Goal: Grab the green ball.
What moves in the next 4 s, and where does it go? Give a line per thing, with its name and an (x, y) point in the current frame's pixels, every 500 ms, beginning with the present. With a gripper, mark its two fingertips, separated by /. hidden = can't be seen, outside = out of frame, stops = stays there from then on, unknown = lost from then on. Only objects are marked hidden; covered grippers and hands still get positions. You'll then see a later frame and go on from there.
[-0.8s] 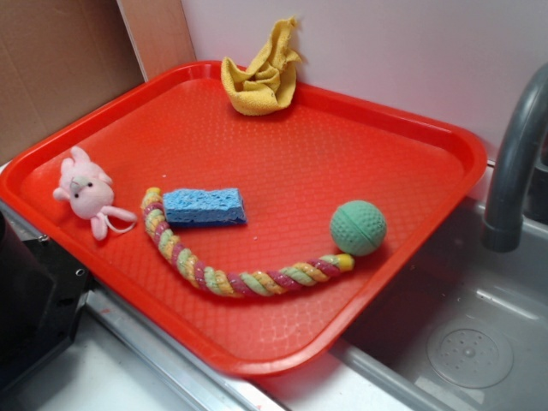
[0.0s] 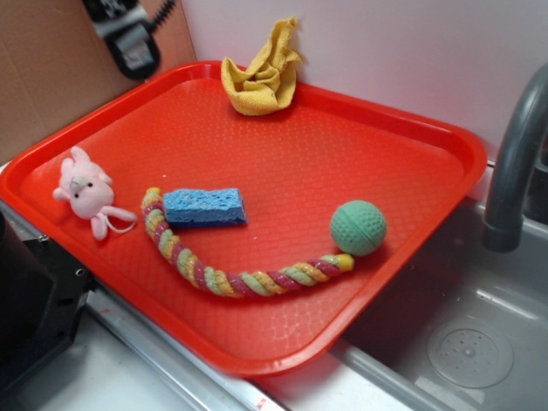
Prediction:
green dimpled ball: (358, 228) (358, 228) (358, 228) (358, 228) (358, 228) (358, 228) (337, 216) (285, 188) (234, 159)
robot's right gripper: (142, 38)/(163, 67) (277, 100)/(260, 137) (299, 115)/(271, 152) (311, 121)/(293, 160) (385, 143)/(357, 198) (398, 195)/(371, 248) (379, 226)/(356, 268) (344, 240)/(333, 264) (239, 152)/(241, 164)

